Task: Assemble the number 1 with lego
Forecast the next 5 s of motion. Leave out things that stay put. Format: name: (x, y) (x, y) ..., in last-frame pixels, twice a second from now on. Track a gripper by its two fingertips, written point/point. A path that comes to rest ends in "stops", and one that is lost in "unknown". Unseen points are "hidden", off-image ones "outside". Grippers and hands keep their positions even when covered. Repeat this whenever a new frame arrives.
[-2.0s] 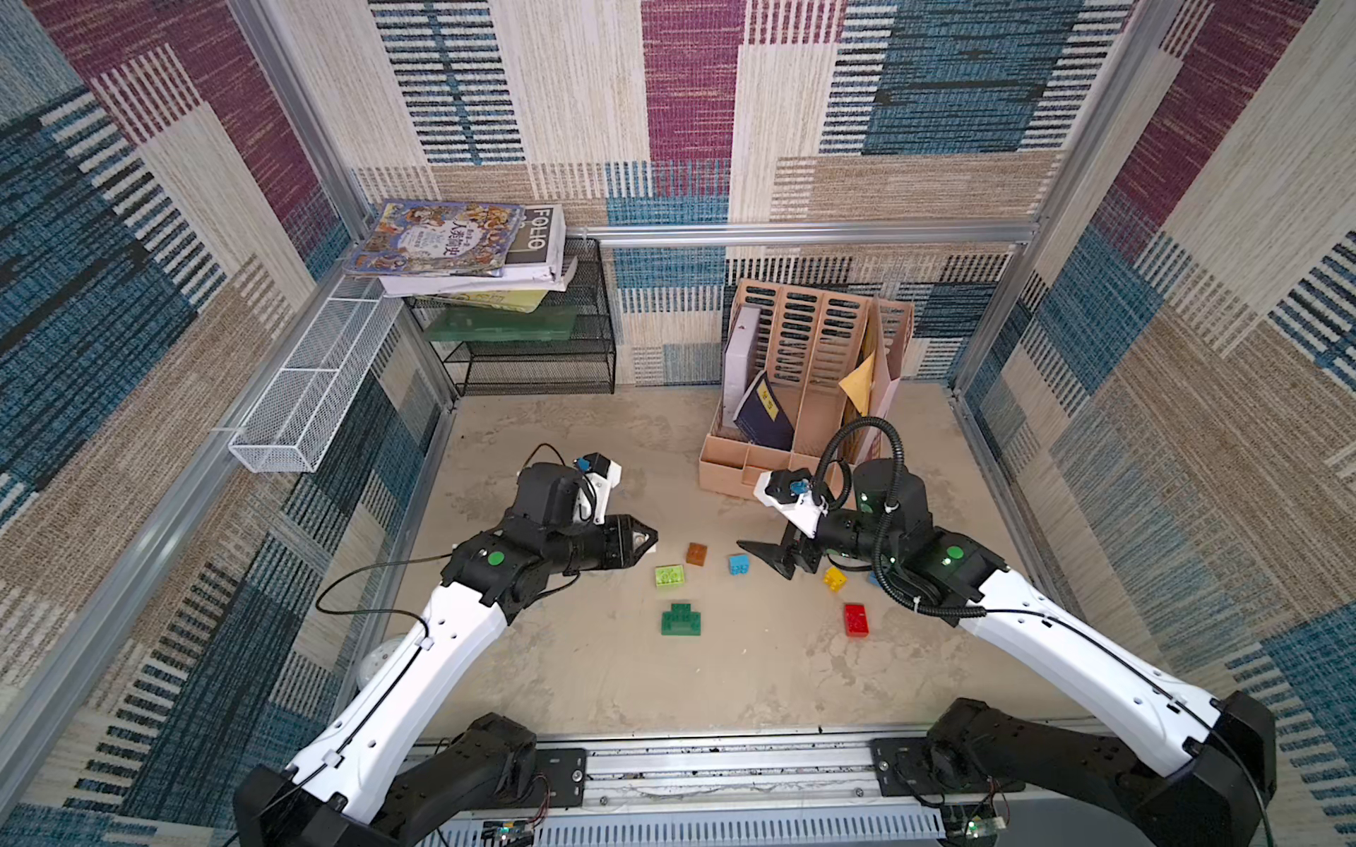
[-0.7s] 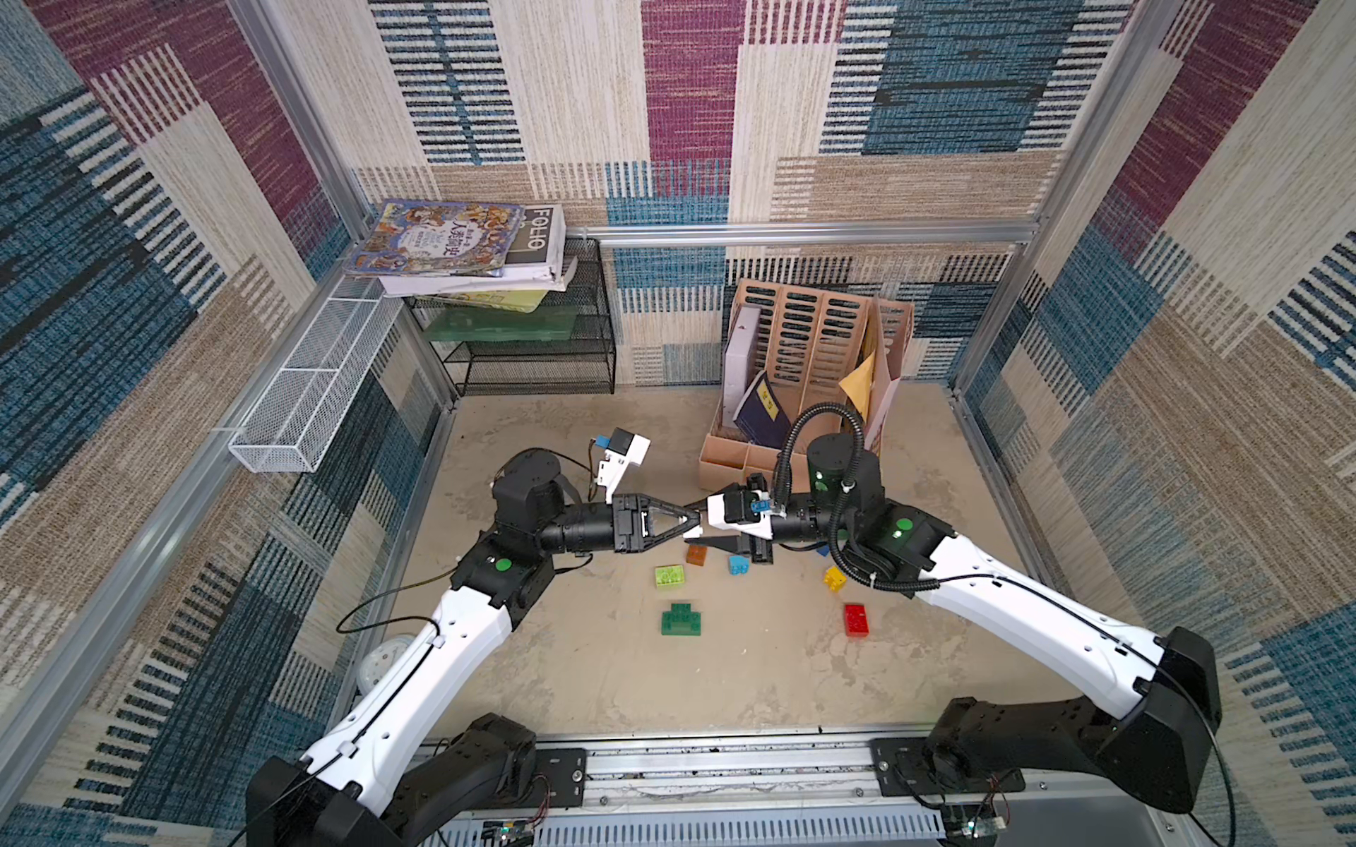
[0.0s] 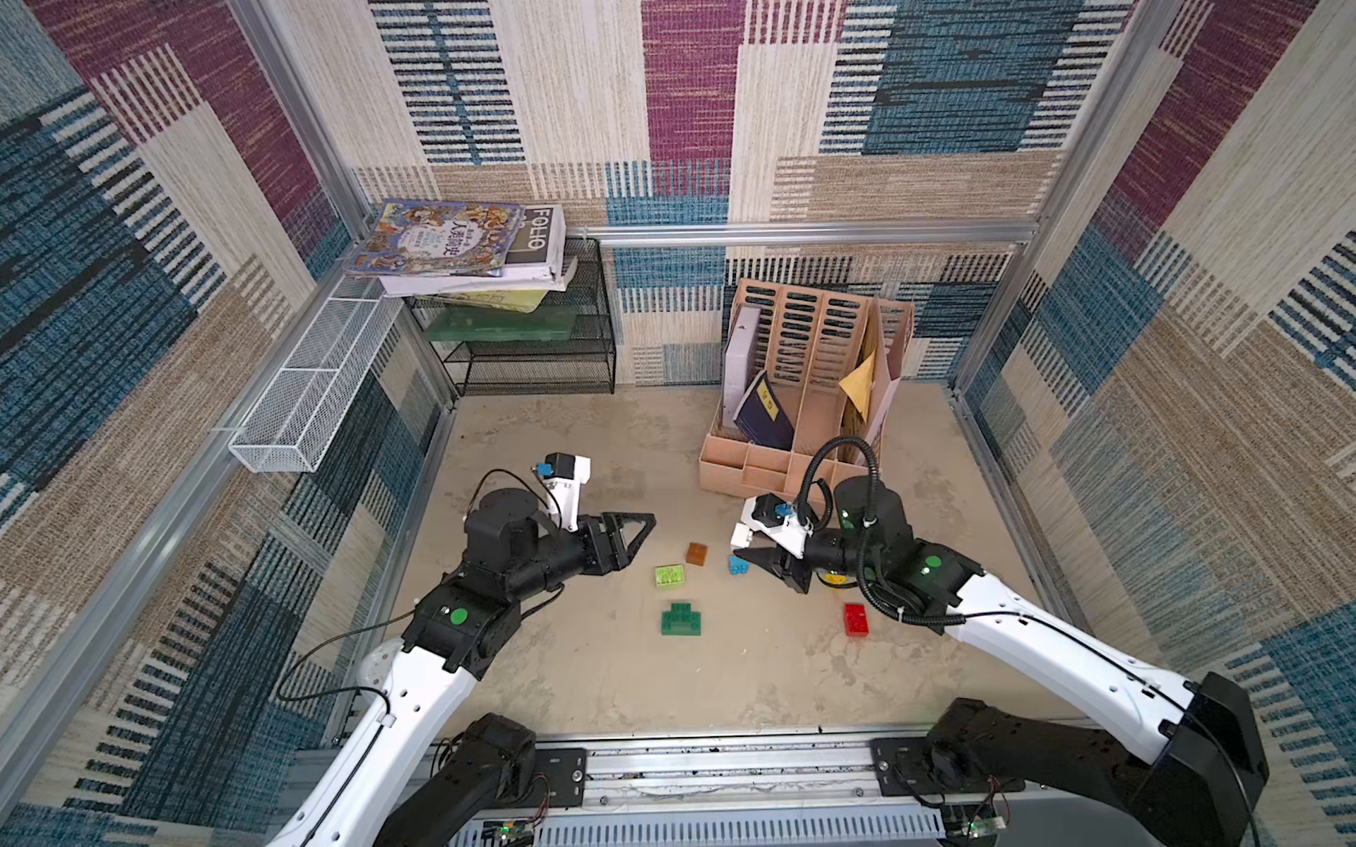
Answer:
small white lego brick: (739, 538) (744, 582) hidden hidden hidden hidden hidden hidden hidden hidden hidden
robot's left gripper: (622, 521)/(652, 519) (554, 564)/(590, 544) (551, 577)/(586, 555) (553, 576)/(588, 554) (555, 574)/(590, 552) (555, 573)/(590, 551) (554, 573)/(588, 551) (555, 594)/(586, 569) (551, 602)/(580, 575) stops
robot's right gripper: (736, 551)/(742, 531) (748, 609)/(761, 596) (757, 618)/(772, 608) (748, 619)/(777, 599) (752, 607)/(770, 588) (750, 610)/(767, 593) (750, 603)/(762, 590) (694, 593)/(699, 574) (677, 614)/(677, 593) stops

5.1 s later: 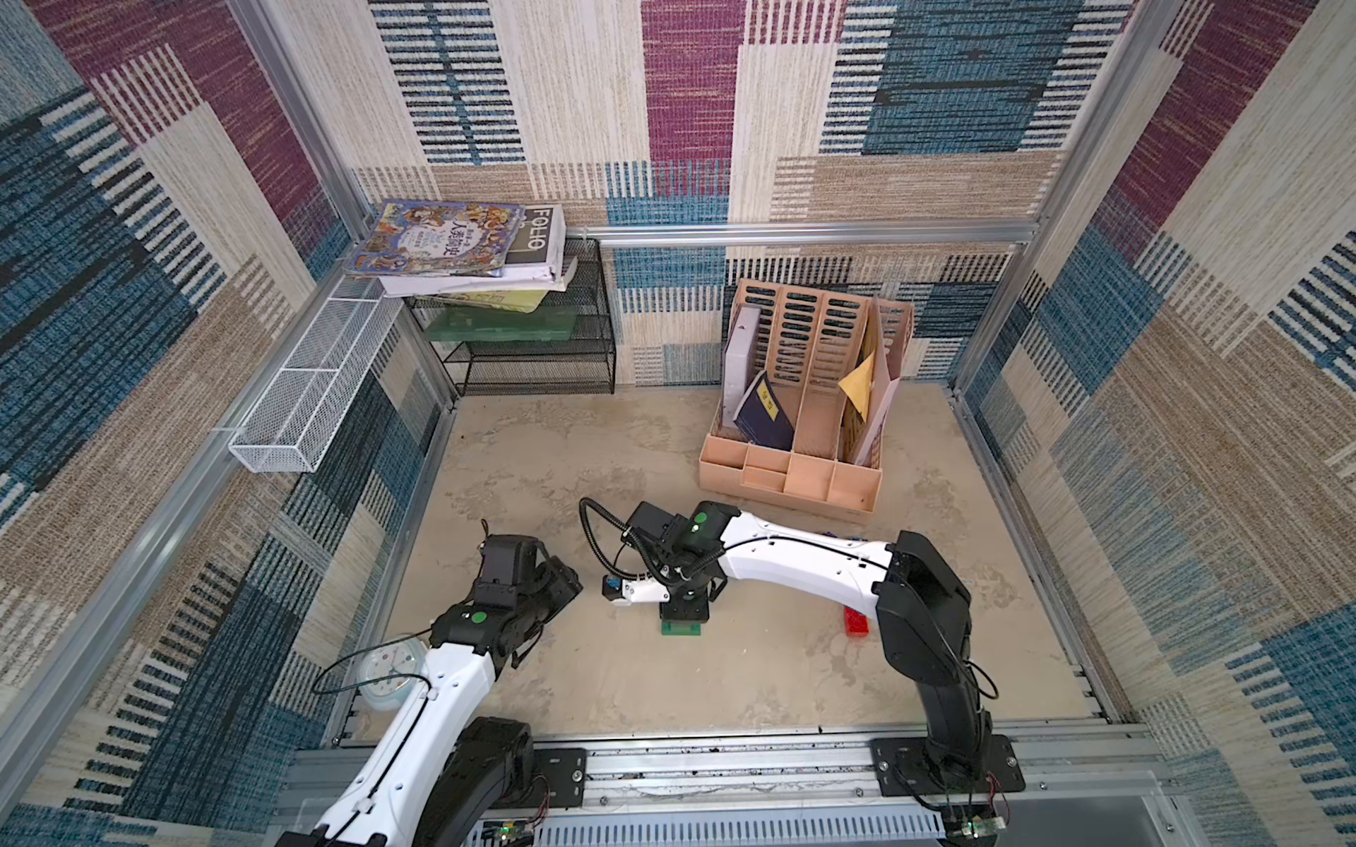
lime green lego brick: hidden hidden hidden (670, 576) (670, 576) (670, 576) (670, 576) (665, 576) hidden hidden (689, 497)
robot's left gripper: (545, 602)/(574, 574) (543, 602)/(571, 575) (542, 600)/(570, 572) (573, 586)/(602, 564) (619, 564)/(662, 554) (641, 566)/(692, 563) (653, 576)/(688, 575) (656, 579)/(682, 579) (648, 546)/(675, 541) (673, 505)/(688, 491) (692, 493)/(698, 483)
robot's right gripper: (675, 621)/(674, 602) (675, 624)/(675, 604) (660, 608)/(666, 553) (732, 534)/(768, 507) (785, 518)/(832, 505) (812, 522)/(860, 512) (818, 521)/(866, 512) (821, 520)/(869, 511) (816, 499)/(860, 485) (754, 511)/(772, 464) (706, 517)/(709, 468)

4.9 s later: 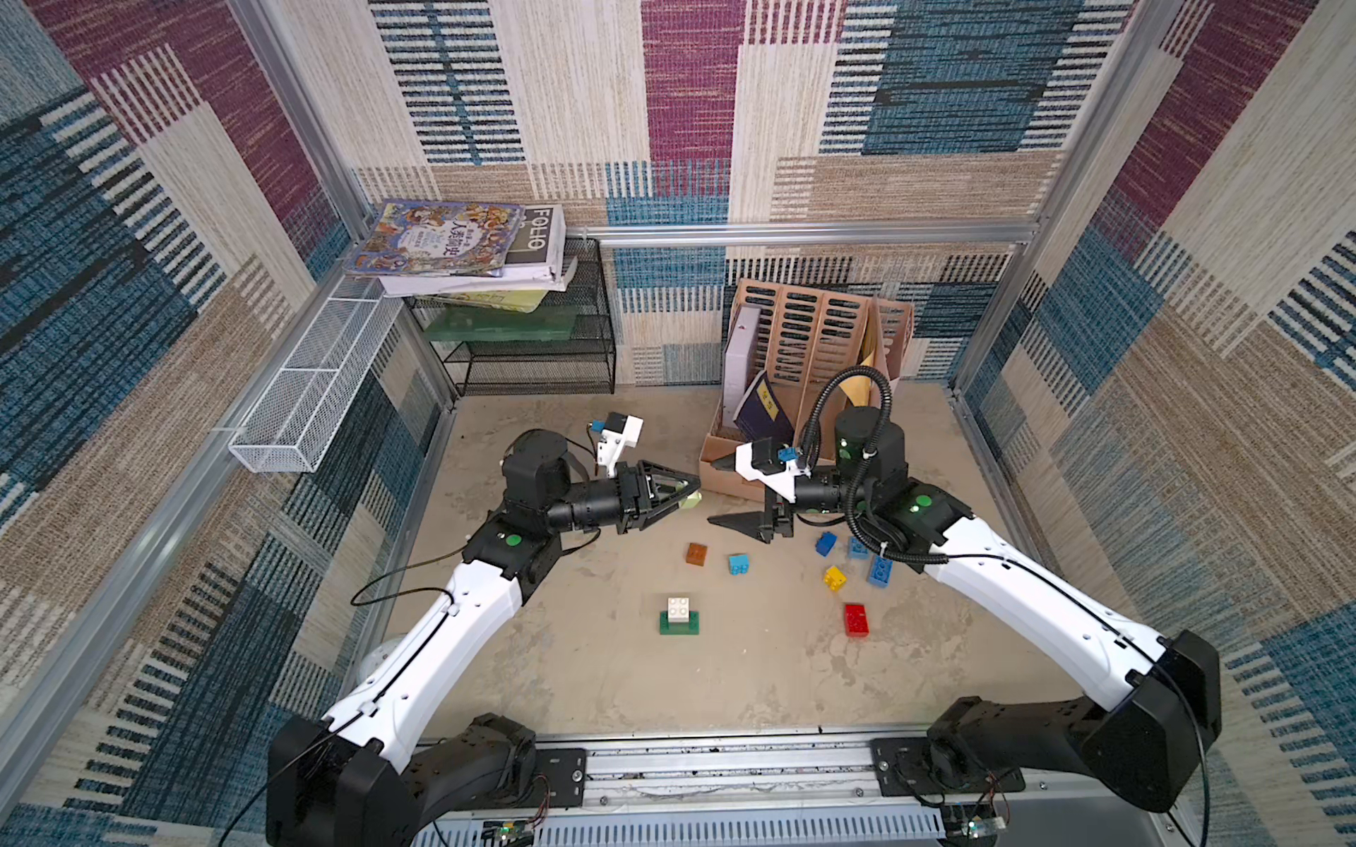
robot's left gripper: (691, 495)/(698, 483) (695, 493)/(700, 484) (696, 498)/(700, 488) (603, 495)/(640, 482) (547, 566)/(586, 538) (550, 602)/(582, 568) (557, 602)/(589, 569) stops
robot's right gripper: (709, 515)/(713, 464) (690, 516)/(689, 474) (685, 509)/(684, 483) (724, 526)/(731, 506) (740, 579)/(751, 563) (716, 582)/(725, 564) (759, 624)/(771, 609) (752, 624)/(775, 602) (757, 623)/(776, 602) (756, 621)/(771, 606) (747, 603)/(759, 590)

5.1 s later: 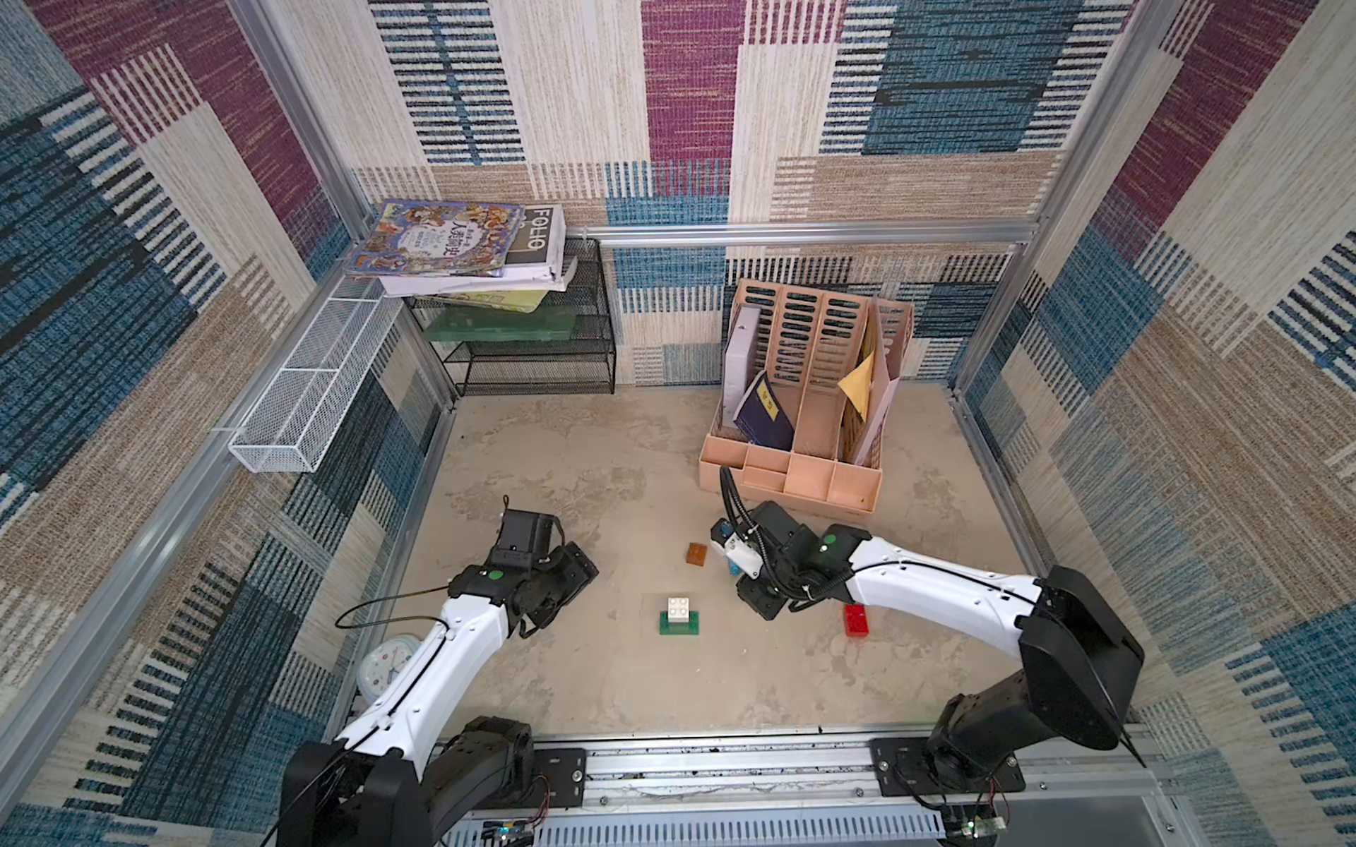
lime green lego brick: hidden (686, 576) hidden hidden hidden hidden hidden (670, 603) stops
robot's left gripper: (562, 599)/(593, 567) (564, 602)/(594, 571) (560, 602)/(592, 572) (557, 603)/(589, 573) (555, 603)/(587, 573) (554, 601)/(586, 572) (553, 599)/(585, 570) (554, 599)/(586, 571) (576, 620)/(612, 605) (606, 649)/(647, 655) (636, 638)/(680, 650)
robot's right gripper: (742, 595)/(753, 581) (691, 590)/(694, 570) (676, 612)/(675, 591) (674, 612)/(673, 592) (674, 614)/(673, 594) (676, 620)/(675, 600) (669, 616)/(668, 596) (677, 581)/(686, 534) (743, 524)/(773, 497) (770, 540)/(801, 514) (781, 544)/(811, 518)

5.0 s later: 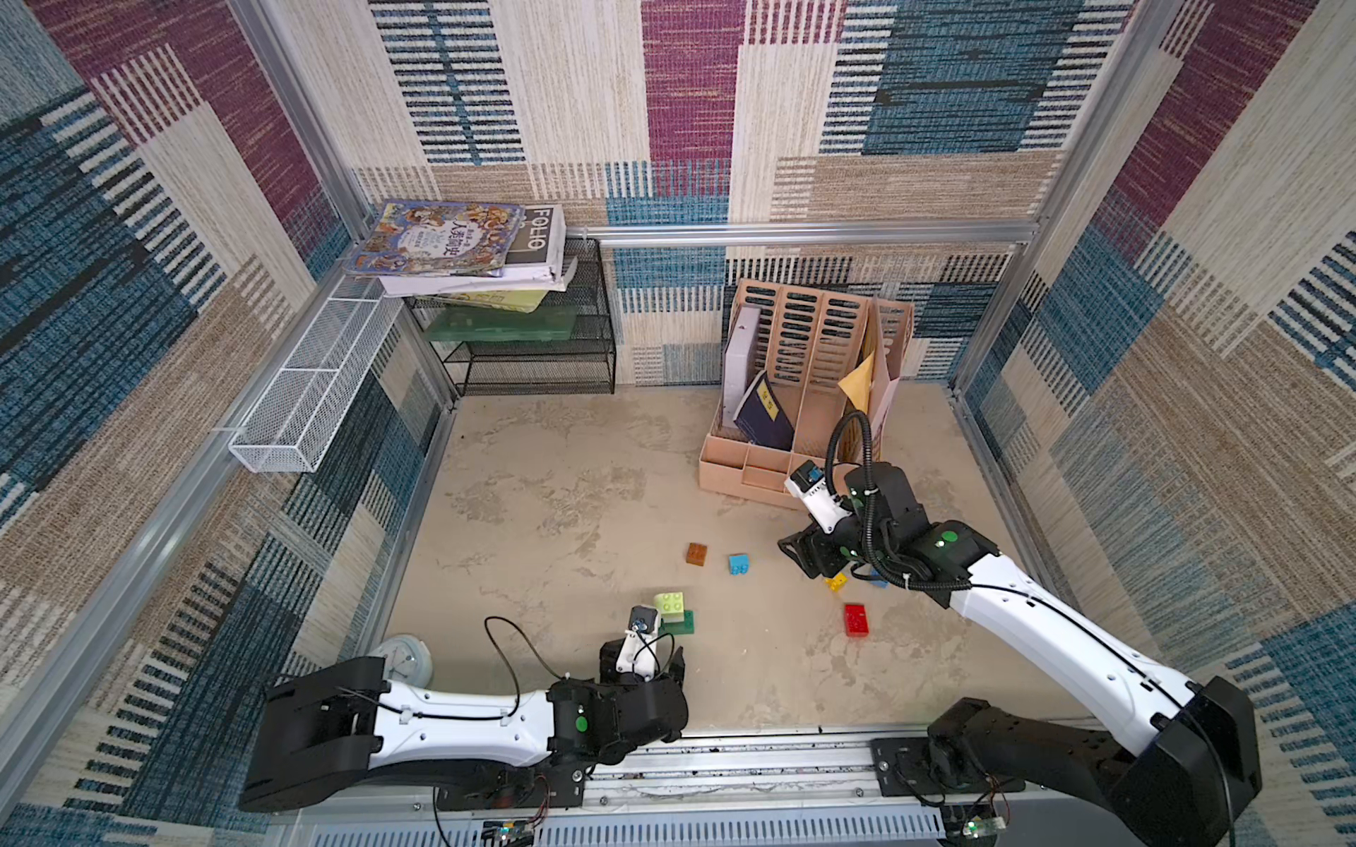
small white lego brick: (672, 612) hidden (672, 612) (672, 612) (671, 611) (666, 604) (663, 593) hidden hidden (629, 593) (629, 593)
lime green lego brick: (670, 603) (670, 603) (670, 603) (670, 603) (668, 602) (662, 593) (642, 582) (617, 582) hidden hidden hidden
dark green lego base: (674, 623) (674, 623) (674, 623) (674, 623) (673, 622) (669, 619) (650, 617) (627, 622) stops
robot's left gripper: (636, 638)/(680, 650) (655, 630)/(701, 641) (652, 624)/(697, 633) (653, 616)/(693, 622) (653, 611)/(687, 616) (660, 604)/(684, 607) (636, 599)/(655, 601) (607, 597)/(628, 597) (622, 593)/(641, 594) stops

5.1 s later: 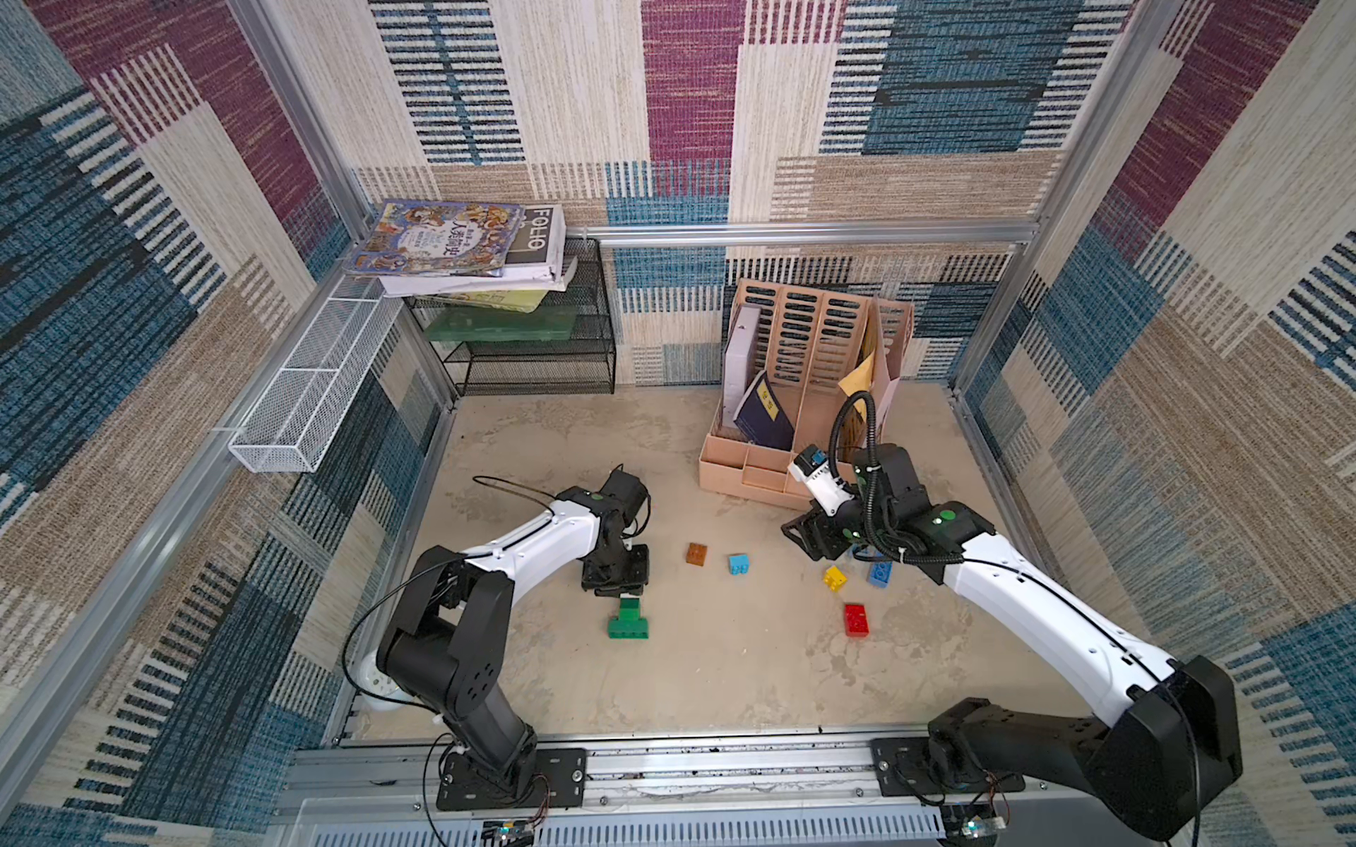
long blue lego brick: (879, 570) (879, 570) (879, 570) (879, 570) hidden (879, 570) (882, 568) (886, 566) (852, 547) (768, 503) (752, 483)
robot's left gripper: (622, 594)/(640, 593) (609, 580)/(639, 576) (646, 515)/(670, 512) (685, 520)/(711, 526) (700, 504)/(725, 511) (691, 498)/(716, 504) (686, 498)/(711, 504) (681, 497)/(706, 503) (678, 487)/(703, 493) (706, 478)/(728, 489) (717, 485)/(733, 505)
robot's right gripper: (784, 529)/(812, 505) (783, 530)/(812, 508) (775, 533)/(804, 513) (787, 528)/(820, 515) (849, 575)/(892, 579) (863, 574)/(906, 586) (861, 564)/(897, 574) (871, 569)/(891, 575) (874, 535)/(892, 540) (760, 520)/(770, 505) (750, 502)/(752, 482)

